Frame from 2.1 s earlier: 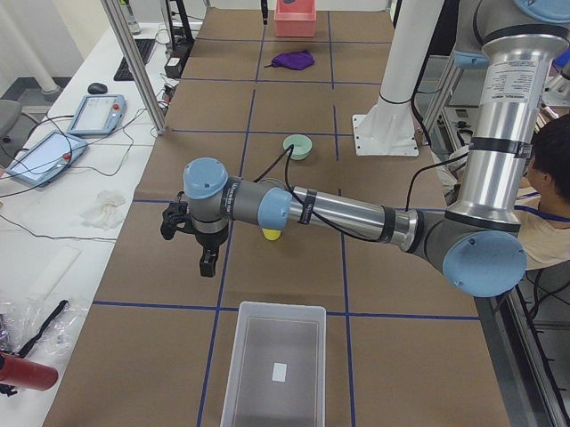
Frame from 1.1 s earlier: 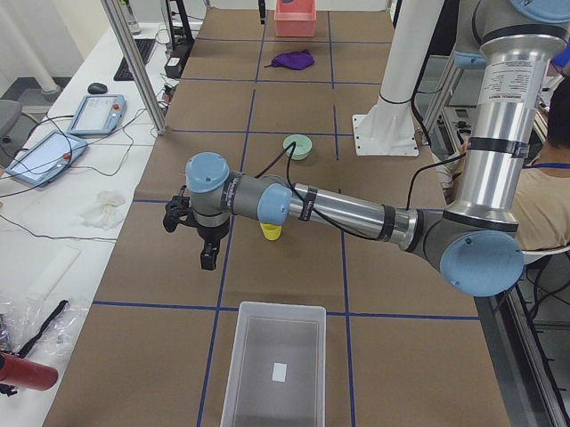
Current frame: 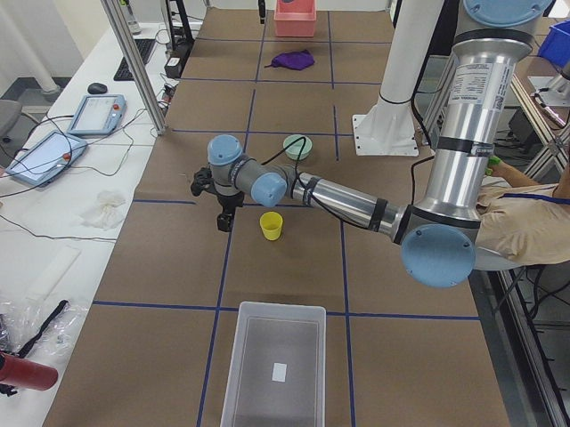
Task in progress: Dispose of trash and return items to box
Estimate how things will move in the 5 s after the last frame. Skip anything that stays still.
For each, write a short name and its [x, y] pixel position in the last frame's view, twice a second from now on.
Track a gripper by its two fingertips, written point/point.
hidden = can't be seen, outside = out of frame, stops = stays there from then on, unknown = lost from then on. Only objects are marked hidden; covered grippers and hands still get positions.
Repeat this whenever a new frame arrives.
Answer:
yellow cup: [272, 226] [272, 226] [272, 226] [271, 222] [271, 216] [264, 221] [243, 249] [253, 279] [265, 308] [269, 323] [267, 321]
robot's left gripper: [229, 230]/[240, 208] [250, 234]/[259, 211] [261, 238]/[268, 216] [265, 242]/[271, 221] [270, 237]/[272, 231] [257, 220]/[258, 219] [231, 270]/[231, 269] [247, 339]/[248, 337] [263, 336]/[264, 335] [263, 332]/[266, 325] [238, 294]/[248, 272]
robot's right gripper: [263, 25]/[261, 17] [263, 25]/[261, 17] [263, 25]/[261, 17] [263, 25]/[262, 18] [263, 26]/[262, 18] [265, 24]/[264, 17] [269, 25]/[267, 18] [271, 33]/[270, 26] [274, 36]/[273, 29] [277, 40]/[277, 33] [285, 50]/[285, 42]

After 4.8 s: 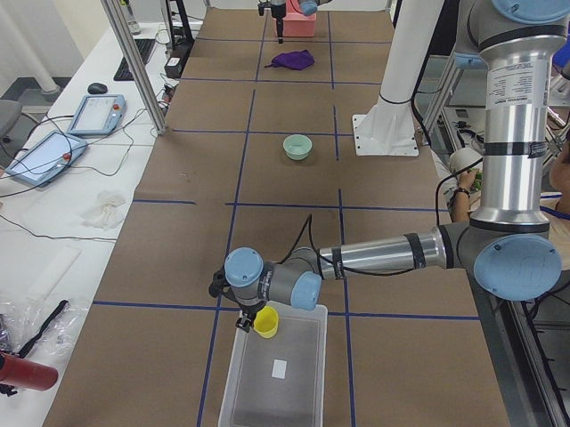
pale green bowl: [297, 147] [297, 147] [297, 147] [297, 147] [297, 147] [297, 147] [297, 147] [297, 147] [297, 147] [296, 148] [285, 139]
purple cloth: [292, 60] [292, 60] [292, 60] [292, 60] [292, 60] [289, 53] [284, 41] [280, 30] hidden hidden hidden
robot's left gripper: [247, 317]/[258, 296] [225, 247]/[233, 225] [235, 196]/[239, 176] [248, 173]/[249, 154] [255, 163]/[255, 145] [266, 151]/[265, 135] [288, 149]/[285, 134] [298, 159]/[295, 146] [298, 163]/[296, 150] [298, 161]/[297, 156] [296, 152]/[296, 151]
robot's right gripper: [282, 47]/[282, 39] [288, 56]/[288, 48] [292, 62]/[291, 52] [294, 64]/[293, 54] [295, 64]/[294, 59] [294, 61]/[294, 60] [288, 44]/[288, 44] [279, 19]/[279, 19] outside outside outside

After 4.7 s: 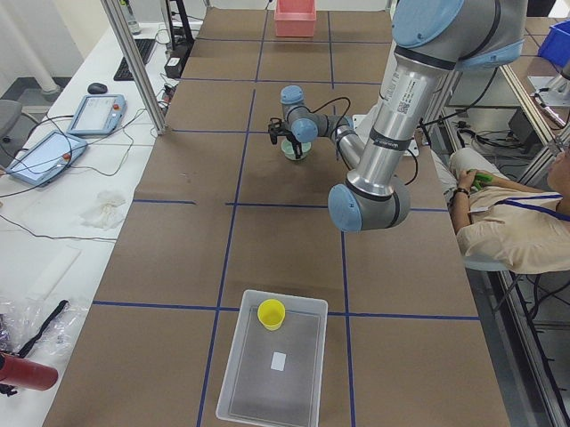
pale green bowl: [296, 148] [279, 133] [262, 122] [236, 151] [241, 209] [259, 278] [278, 348] [279, 368] [279, 385] [277, 380] [277, 380]
purple cloth: hidden hidden [297, 3] [297, 12] stops
robot's left gripper: [297, 158]/[297, 157] [292, 146]/[292, 145] [259, 133]/[259, 132] [232, 152]/[232, 152] [197, 223]/[198, 222] [216, 315]/[216, 314] [268, 370]/[269, 369] [275, 388]/[276, 387] [271, 389]/[274, 378] [242, 328]/[251, 297] [241, 251]/[250, 226]
robot's right gripper: outside outside outside outside outside [276, 4]/outside [274, 6]/outside [274, 6]/outside [274, 7]/[275, 1] [275, 8]/[276, 2] [275, 12]/[276, 5]

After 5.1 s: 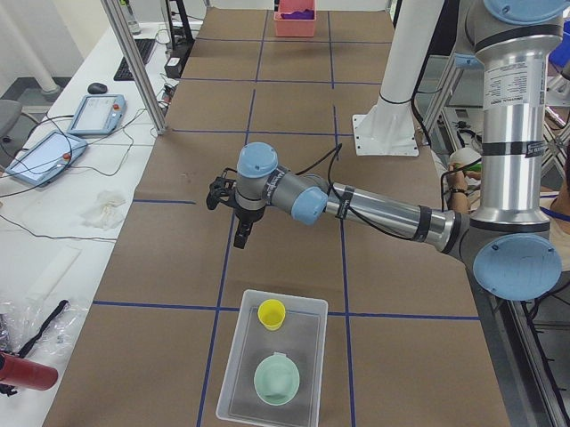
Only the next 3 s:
robot's left gripper: [240, 247]/[249, 222] [239, 265]/[251, 240] [246, 284]/[257, 255] [248, 284]/[259, 255] [241, 277]/[254, 249] [245, 280]/[258, 252] [253, 283]/[264, 255]

